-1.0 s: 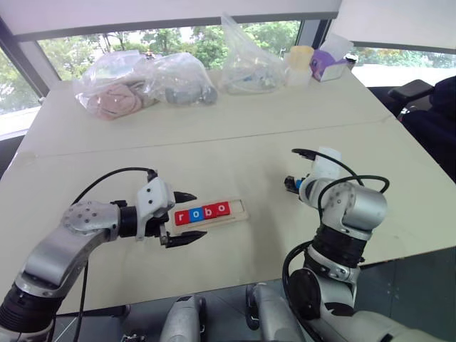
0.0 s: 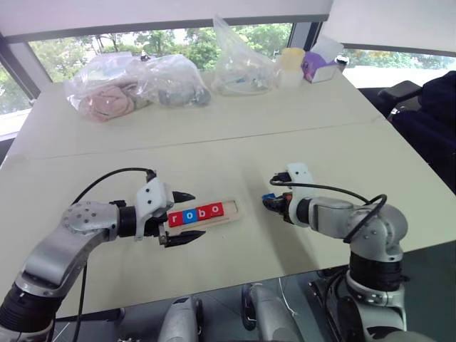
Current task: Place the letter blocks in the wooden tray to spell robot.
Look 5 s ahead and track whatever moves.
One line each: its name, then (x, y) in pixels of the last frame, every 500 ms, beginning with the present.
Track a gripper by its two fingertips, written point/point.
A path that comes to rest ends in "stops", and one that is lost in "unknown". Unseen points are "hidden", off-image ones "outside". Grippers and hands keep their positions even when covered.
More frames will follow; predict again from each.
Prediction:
blue letter t block: (269, 199) (269, 209) (275, 208) (276, 207) (276, 207) (276, 207) (276, 207) (275, 206) (264, 204) (246, 203) (242, 205)
left gripper: (196, 197)/(206, 232) (197, 196)/(206, 231) (197, 197)/(207, 231) (198, 196)/(208, 230) (199, 195)/(209, 230) (189, 194)/(200, 228) (179, 197)/(188, 231) (172, 199)/(181, 233) (172, 198)/(182, 232) stops
right gripper: (266, 197)/(263, 202) (265, 207)/(263, 212) (271, 207)/(269, 211) (269, 196)/(267, 200) (265, 182)/(262, 186) (282, 184)/(285, 209) (275, 191)/(283, 223) (268, 196)/(277, 220) (259, 197)/(265, 211) (243, 196)/(247, 211) (239, 197)/(242, 212)

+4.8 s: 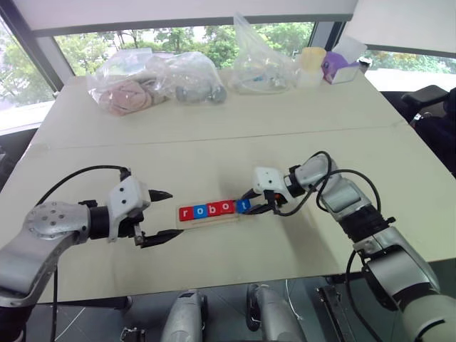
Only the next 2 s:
right gripper: (240, 198)/(244, 213) (237, 196)/(240, 211) (237, 197)/(240, 214) (241, 177)/(245, 204) (268, 177)/(266, 205)

